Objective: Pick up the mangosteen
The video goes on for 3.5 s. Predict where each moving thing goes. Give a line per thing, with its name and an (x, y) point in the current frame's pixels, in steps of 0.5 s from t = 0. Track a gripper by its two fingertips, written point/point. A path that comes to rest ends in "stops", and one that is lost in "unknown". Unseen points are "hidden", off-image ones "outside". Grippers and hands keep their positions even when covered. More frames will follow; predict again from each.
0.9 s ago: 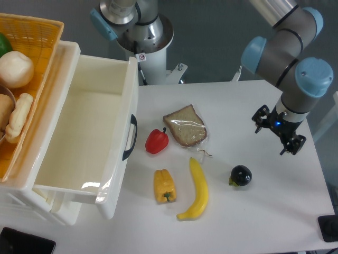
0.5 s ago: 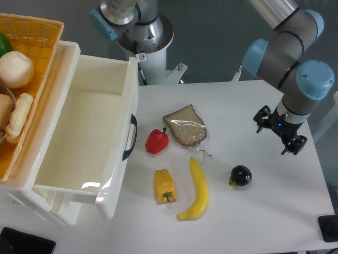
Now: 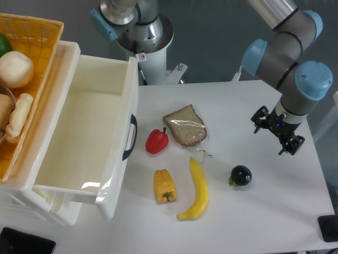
gripper: (282, 151)/(259, 131) (264, 156)/(240, 138) (265, 166)/(240, 149) (259, 176)/(236, 159) (253, 181)/(231, 164) (252, 183)/(231, 167) (250, 178)/(239, 170) (251, 177)/(242, 170)

